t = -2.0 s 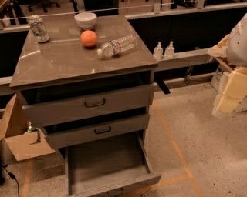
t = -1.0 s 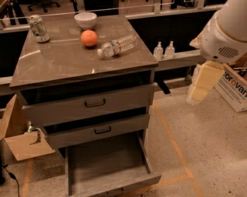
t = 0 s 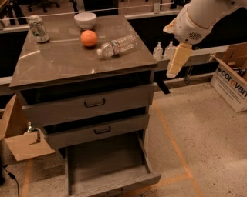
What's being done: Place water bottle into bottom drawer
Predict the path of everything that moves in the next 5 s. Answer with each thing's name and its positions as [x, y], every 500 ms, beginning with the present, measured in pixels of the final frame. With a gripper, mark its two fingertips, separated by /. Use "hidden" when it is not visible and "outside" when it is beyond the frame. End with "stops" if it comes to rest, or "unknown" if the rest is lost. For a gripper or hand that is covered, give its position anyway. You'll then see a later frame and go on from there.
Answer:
robot gripper with yellow fingers: [170, 76]/[164, 30] [167, 74]/[160, 28] [154, 67]/[145, 23] [142, 61]/[132, 19] [136, 59]/[126, 17] [130, 57]/[120, 16] [127, 55]/[117, 16] [125, 58]/[113, 19] [123, 59]/[109, 21] [118, 56]/[106, 29] [112, 52]/[105, 39]

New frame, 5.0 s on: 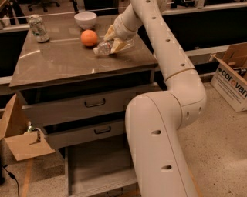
clear plastic water bottle: [115, 46] [118, 45] [120, 44] [122, 46] [122, 53] [122, 56] [122, 60] [118, 67] [114, 82] [112, 95] [109, 106]
robot gripper with yellow fingers: [112, 52]/[105, 39] [114, 51]/[108, 38] [117, 50]/[111, 36] [118, 51]/[113, 38] [118, 57]/[113, 45] [117, 61]/[112, 48] [117, 64]/[111, 50] [112, 73]/[107, 57] [108, 88]/[104, 72] [105, 101]/[102, 85] [103, 112]/[100, 96]

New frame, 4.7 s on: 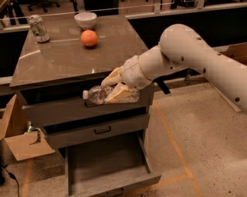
clear plastic water bottle: [112, 95] [108, 112] [102, 130] [97, 145] [97, 152] [106, 154] [111, 156] [112, 160] [112, 164] [112, 168] [112, 170]
robot gripper with yellow fingers: [105, 101]/[102, 85] [101, 118]/[99, 102] [96, 135]/[93, 121] [92, 150]/[89, 136] [93, 157]/[90, 144] [101, 159]/[98, 146] [106, 161]/[104, 150] [108, 165]/[107, 154] [108, 169]/[107, 158] [108, 172]/[107, 162] [110, 176]/[107, 161]

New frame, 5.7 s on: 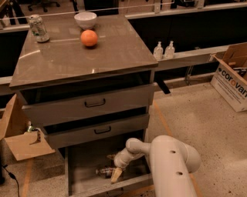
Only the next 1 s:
robot gripper with yellow fingers: [113, 182]/[107, 156] [119, 171]/[117, 157] [125, 161]/[127, 157]

